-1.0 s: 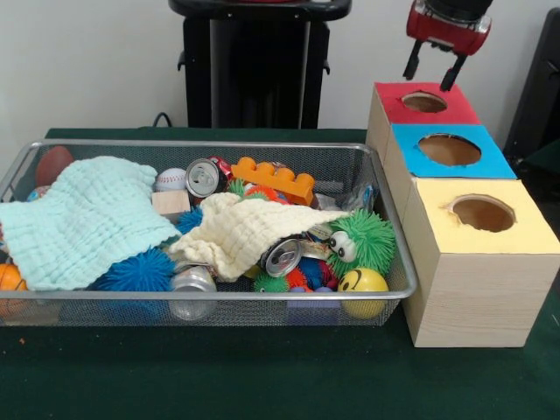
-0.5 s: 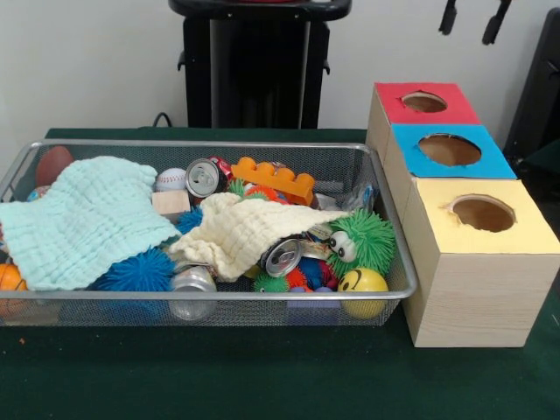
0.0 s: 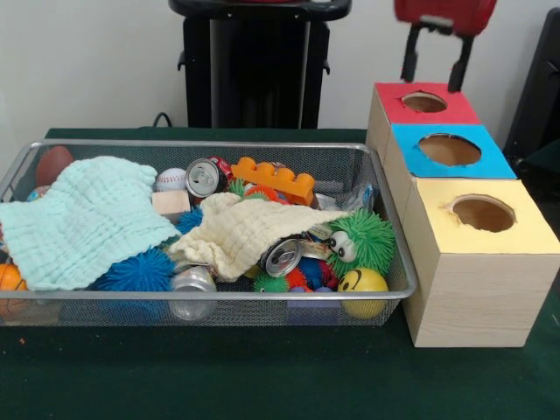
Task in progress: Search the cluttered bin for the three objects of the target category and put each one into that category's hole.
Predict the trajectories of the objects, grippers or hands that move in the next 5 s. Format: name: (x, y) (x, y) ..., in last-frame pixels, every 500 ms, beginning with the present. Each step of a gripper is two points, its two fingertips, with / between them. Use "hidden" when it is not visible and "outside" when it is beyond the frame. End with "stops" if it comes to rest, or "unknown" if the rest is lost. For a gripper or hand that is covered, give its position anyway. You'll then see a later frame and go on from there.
gripper: (442, 90)/(408, 83) (334, 177)/(304, 168) (280, 201)/(252, 192) (279, 208)/(250, 201) (266, 206)/(236, 201) (212, 197)/(182, 191) (182, 208)/(150, 203) (168, 226)/(134, 222) (165, 248)/(131, 244) (164, 248)/(130, 244) (140, 191)/(108, 188)

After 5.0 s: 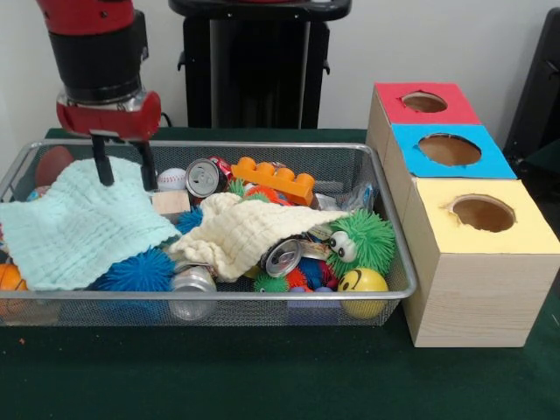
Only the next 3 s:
gripper: (140, 191)/(108, 188) (114, 156)/(84, 152) (146, 170)/(115, 167) (170, 188)/(140, 187) (164, 208)/(135, 207) (149, 209)/(120, 207) (125, 205)/(96, 203)

